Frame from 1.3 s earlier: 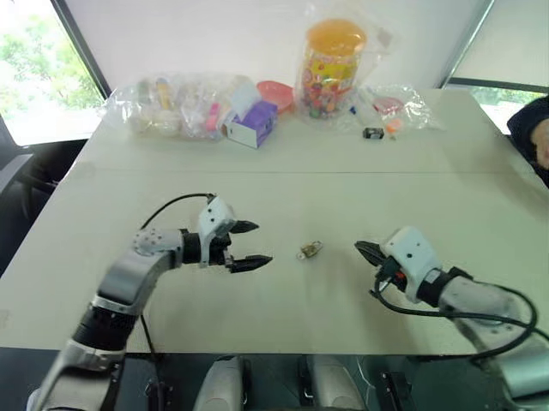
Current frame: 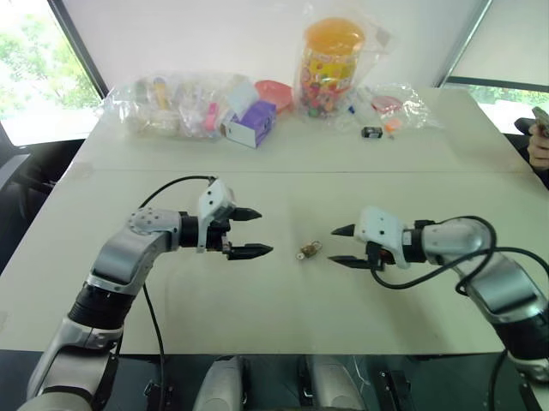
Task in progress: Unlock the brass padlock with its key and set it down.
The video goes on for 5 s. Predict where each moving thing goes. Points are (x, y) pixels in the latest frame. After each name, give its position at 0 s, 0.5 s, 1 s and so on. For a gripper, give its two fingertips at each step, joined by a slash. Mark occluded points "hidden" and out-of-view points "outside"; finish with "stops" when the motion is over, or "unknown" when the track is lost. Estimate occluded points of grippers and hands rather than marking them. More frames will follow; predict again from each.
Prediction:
brass padlock: (311, 249) (311, 249) (311, 247) (313, 211) (311, 208) stops
small silver key: (301, 256) (301, 256) (299, 250) (299, 211) (295, 208) (294, 209) (294, 209) (294, 208) (294, 207) hidden hidden
left gripper: (262, 216)/(274, 248) (261, 212)/(274, 245) (259, 209)/(273, 242) (278, 203)/(292, 231) (286, 203)/(296, 223) (292, 205)/(297, 217) (297, 206)/(298, 210) (299, 204)/(306, 218) (300, 202)/(313, 221) (301, 204)/(312, 218) (302, 206)/(309, 214)
right gripper: (330, 233)/(327, 258) (311, 227)/(313, 263) (303, 237)/(305, 256) (306, 203)/(303, 217) (303, 198)/(299, 214) (301, 200)/(298, 216) (300, 201)/(297, 217) (302, 198)/(299, 215) (302, 197)/(300, 214) (308, 196)/(304, 221) (318, 196)/(310, 232)

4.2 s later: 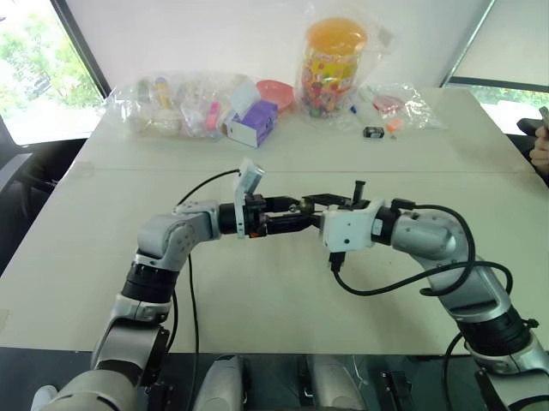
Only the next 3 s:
brass padlock: (311, 208) (308, 209) (306, 211) (306, 216) (311, 224) (320, 233) (323, 236)
left gripper: (300, 202)/(315, 220) (301, 205)/(311, 216) (302, 207)/(307, 212) (303, 212)/(308, 217) (308, 218)/(313, 223) (318, 227)/(323, 231) (320, 228)/(333, 236)
right gripper: (302, 197)/(300, 214) (312, 196)/(306, 225) (322, 195)/(312, 236) (313, 206)/(310, 221) (319, 221)/(318, 225) (340, 241)/(338, 244) (348, 247)/(347, 250)

